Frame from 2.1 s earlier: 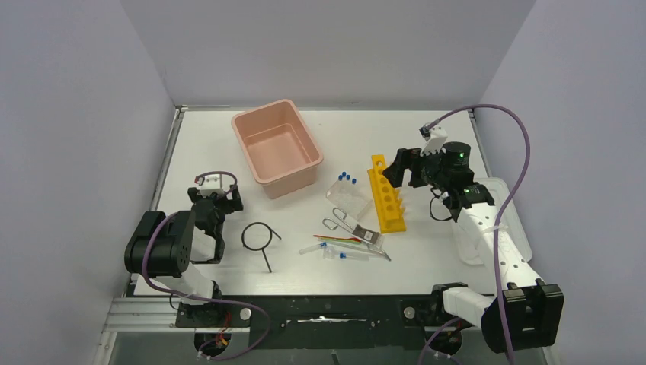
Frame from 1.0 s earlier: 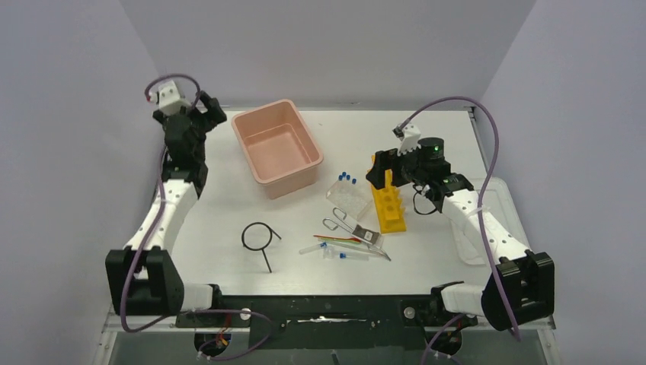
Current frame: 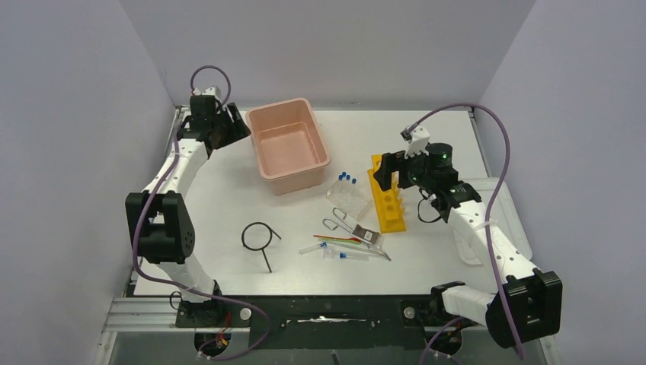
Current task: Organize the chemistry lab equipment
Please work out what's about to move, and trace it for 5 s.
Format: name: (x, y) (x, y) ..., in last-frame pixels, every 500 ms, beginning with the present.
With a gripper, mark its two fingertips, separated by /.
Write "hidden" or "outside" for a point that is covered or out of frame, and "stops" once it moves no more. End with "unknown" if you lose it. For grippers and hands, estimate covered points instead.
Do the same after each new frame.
pink plastic bin: (289, 146) (292, 146) (281, 147) (260, 150) (255, 149) (255, 149) (255, 149) (256, 147) (256, 141) stops
robot's left gripper: (233, 138)/(249, 132) (250, 131)/(258, 129) (242, 140)/(244, 139) (219, 165)/(225, 154) (215, 148)/(225, 138) (274, 125)/(295, 135) (298, 147)/(313, 160) (295, 163)/(300, 167) (300, 145)/(303, 146) (301, 140)/(305, 140) (294, 148)/(318, 146)
robot's right gripper: (375, 175)/(402, 166) (381, 172)/(409, 165) (373, 174)/(399, 165) (308, 152)/(333, 145) (292, 158)/(317, 151) (320, 149)/(349, 143) (374, 131)/(408, 130) (375, 143)/(408, 142) (374, 147)/(406, 146) (370, 150)/(401, 148) (369, 152)/(400, 149)

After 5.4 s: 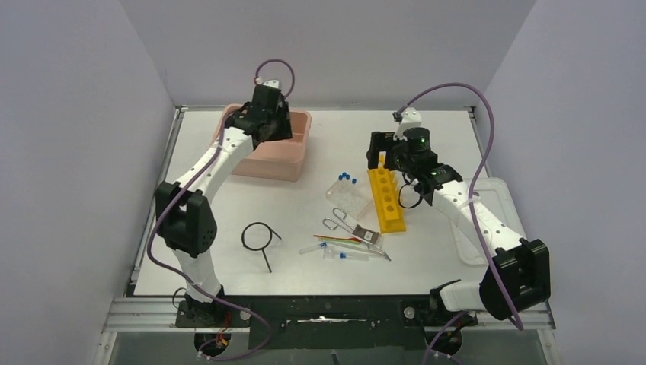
pink plastic bin: (262, 142) (261, 145) (258, 155) stops
black wire tripod stand: (260, 242) (260, 242) (260, 242) (260, 242) (260, 242) (260, 242) (260, 242) (260, 242) (262, 241) (264, 237) (261, 227)
robot's left gripper: (276, 135)/(288, 134) (266, 159)/(270, 158) (270, 166)/(274, 166) (262, 158)/(286, 155) (298, 150)/(302, 151) (265, 156)/(284, 155) (220, 169)/(233, 160) (224, 182)/(235, 173) stops
robot's right gripper: (368, 154)/(398, 152) (366, 157)/(396, 154) (368, 160)/(398, 157) (357, 172)/(387, 164) (350, 200)/(355, 195) (322, 212)/(343, 193) (277, 215)/(290, 197) (268, 224)/(281, 203) (261, 228)/(272, 209) (265, 220)/(267, 218) (263, 214)/(265, 212)

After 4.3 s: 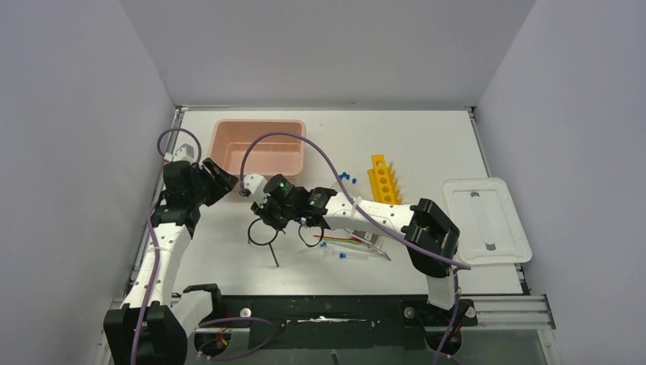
black wire tripod stand: (265, 238) (261, 235) (266, 195) (273, 146) stops
robot's left gripper: (225, 187)/(236, 179) (224, 187)/(235, 178) (214, 166)/(224, 156) (215, 165)/(225, 155) (217, 171)/(228, 162) (221, 173)/(232, 164) (222, 161)/(236, 154) (298, 175)/(314, 183) (320, 207)/(333, 221) (340, 227)/(346, 241) (344, 233)/(348, 246)
robot's right gripper: (265, 221)/(267, 218) (264, 220)/(266, 217) (268, 174)/(270, 172) (277, 117)/(279, 115) (283, 140)/(285, 138) (274, 145)/(286, 136) (286, 135)/(302, 123) (351, 160)/(375, 150) (360, 183)/(382, 176) (381, 174)/(405, 171) (386, 174)/(410, 171)

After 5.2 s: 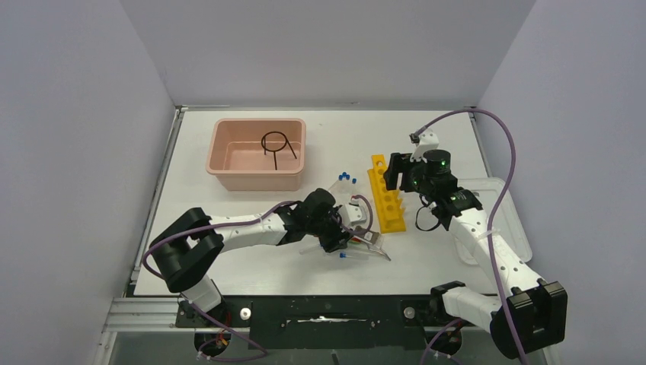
robot's left gripper: (343, 234)/(347, 246) (341, 238)/(344, 249) (337, 243)/(340, 254) (337, 241)/(340, 251) (339, 242)/(341, 249) (331, 242)/(332, 248) (328, 235)/(331, 244) (331, 241)/(334, 251) (332, 244)/(333, 247) (329, 244)/(330, 247) (328, 224)/(329, 227)

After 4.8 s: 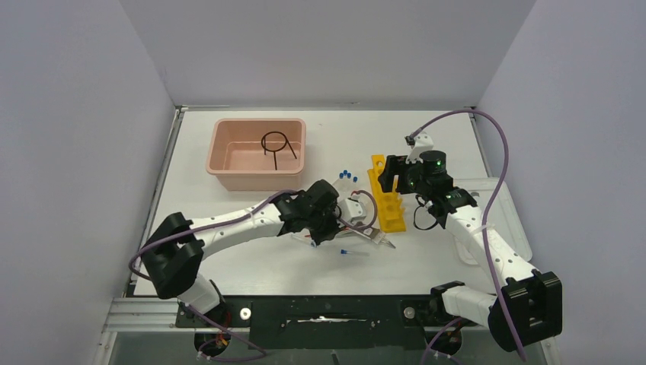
robot's left gripper: (331, 235)/(332, 238) (303, 179)/(305, 181) (236, 138)/(239, 137) (239, 144)/(241, 143) (245, 156)/(248, 154) (244, 158)/(254, 151) (272, 129)/(292, 127) (274, 161)/(295, 159) (266, 163)/(287, 162) stops
robot's right gripper: (380, 178)/(402, 176) (380, 170)/(403, 167) (379, 169)/(401, 166) (382, 168)/(404, 165) (383, 167)/(406, 165) (385, 167)/(407, 164) (382, 171)/(405, 168) (346, 214)/(365, 202) (344, 227)/(359, 218) (347, 225)/(354, 220) (350, 221)/(352, 220)

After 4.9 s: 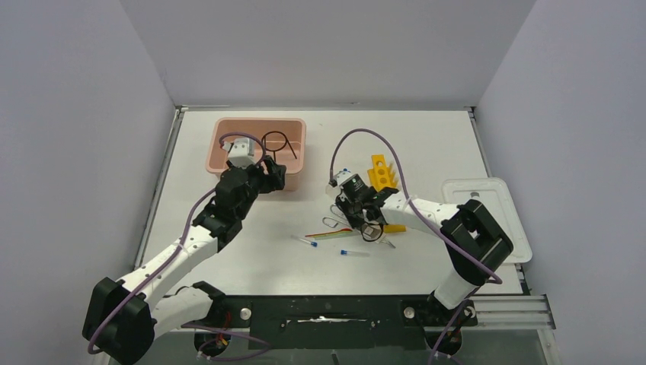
metal crucible tongs: (356, 228) (355, 228) (354, 228) (350, 228) (347, 216) (344, 201) (340, 191) (338, 192) (339, 192) (298, 157) (263, 142)
robot's left gripper: (263, 167)/(284, 166) (263, 170)/(283, 170) (262, 170)/(283, 170) (262, 171)/(283, 171) (255, 167)/(278, 163) (280, 154)/(294, 152) (308, 167)/(320, 166) (314, 163)/(323, 162) (319, 157)/(320, 157) (274, 133)/(274, 132) (233, 120)/(234, 120)
robot's right gripper: (350, 222)/(352, 220) (337, 224)/(352, 214) (340, 223)/(344, 220) (342, 218)/(346, 215) (337, 204)/(342, 200) (331, 181)/(336, 177) (329, 175)/(333, 171) (323, 178)/(328, 174) (324, 177)/(328, 173) (326, 177)/(344, 161) (344, 173)/(362, 160)

